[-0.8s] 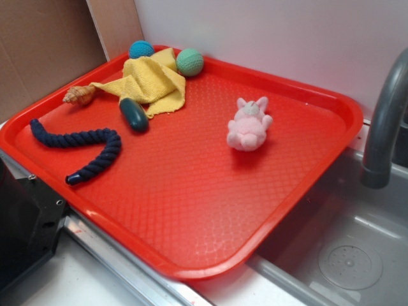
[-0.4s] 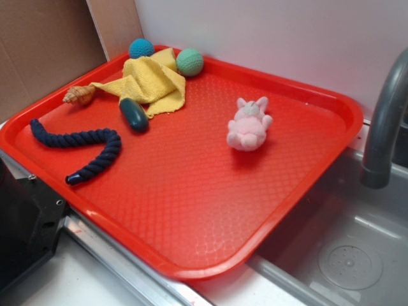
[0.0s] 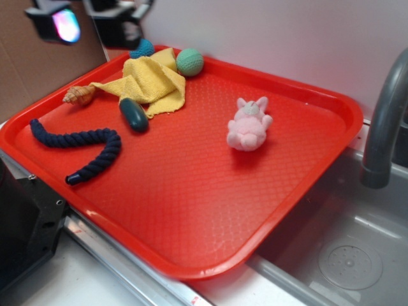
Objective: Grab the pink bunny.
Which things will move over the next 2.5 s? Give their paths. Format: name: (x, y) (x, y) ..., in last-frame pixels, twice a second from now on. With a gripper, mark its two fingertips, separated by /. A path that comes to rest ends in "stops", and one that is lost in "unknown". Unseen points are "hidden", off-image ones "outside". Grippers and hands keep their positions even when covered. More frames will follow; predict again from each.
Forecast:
pink plush bunny: (249, 126) (248, 126) (247, 126) (229, 116) (146, 64) (75, 17)
robot's right gripper: (79, 48)/(128, 51) (193, 91)/(244, 91) (227, 117)/(275, 125) (229, 126)/(266, 134) (146, 68)/(178, 73) (92, 16)/(122, 15)

